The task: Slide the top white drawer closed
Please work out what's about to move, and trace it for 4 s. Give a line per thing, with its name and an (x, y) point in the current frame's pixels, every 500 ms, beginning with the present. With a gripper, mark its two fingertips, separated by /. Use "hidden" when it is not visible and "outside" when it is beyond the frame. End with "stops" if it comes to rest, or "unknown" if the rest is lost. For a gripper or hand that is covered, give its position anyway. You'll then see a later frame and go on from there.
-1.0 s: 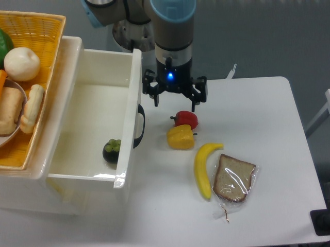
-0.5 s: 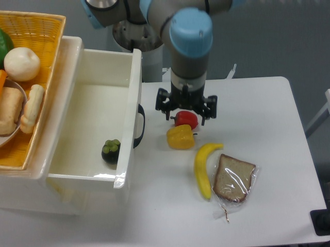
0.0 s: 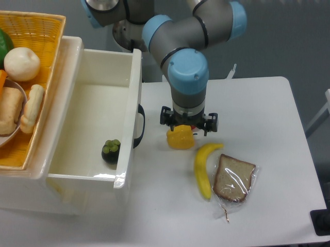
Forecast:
white drawer with black handle: (96, 120) (96, 120) (95, 120) (89, 120) (76, 120) (61, 119) (48, 118) (45, 118) (45, 118)
dark mangosteen with green cap: (111, 152) (111, 152) (110, 152) (105, 152) (91, 151) (76, 150) (64, 149) hidden hidden
gripper: (205, 133)/(174, 129) (193, 139)/(164, 134) (184, 143)/(155, 138) (177, 143)/(149, 137) (166, 145)/(137, 138) (147, 148)/(119, 138) (138, 148)/(110, 138) (135, 149)/(108, 138) (148, 149)/(120, 139)

